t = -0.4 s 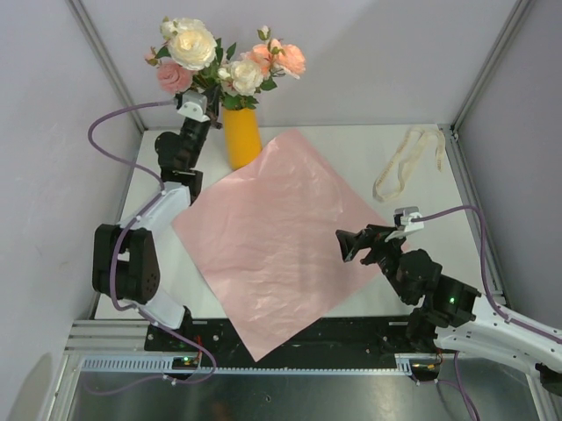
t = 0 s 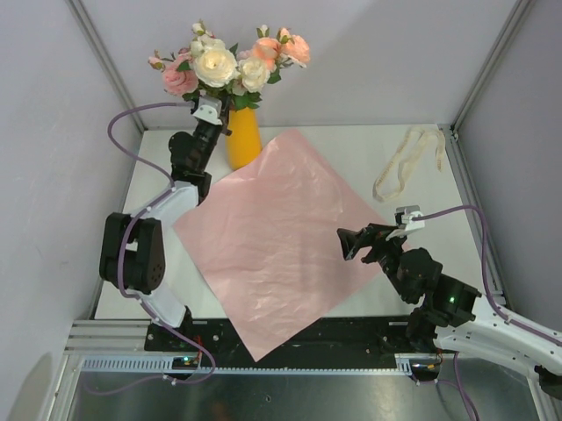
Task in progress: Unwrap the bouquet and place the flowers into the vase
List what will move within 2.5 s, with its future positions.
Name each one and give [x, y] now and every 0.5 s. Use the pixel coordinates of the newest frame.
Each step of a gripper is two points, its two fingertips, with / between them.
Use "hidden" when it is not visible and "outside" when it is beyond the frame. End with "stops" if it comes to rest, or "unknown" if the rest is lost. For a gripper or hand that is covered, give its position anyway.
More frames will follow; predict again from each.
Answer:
cream rose stem: [215, 70] [216, 84] stops
robot's left gripper: [230, 94]/[230, 94] [233, 104]/[233, 104] [227, 110]/[240, 114] [218, 141]/[248, 149] [200, 181]/[229, 195] [213, 210]/[238, 223]
robot's right gripper: [339, 229]/[368, 224] [342, 228]/[371, 224] [342, 229]/[371, 225] [340, 231]/[369, 227] [348, 229]/[377, 225] [361, 233]/[389, 230]

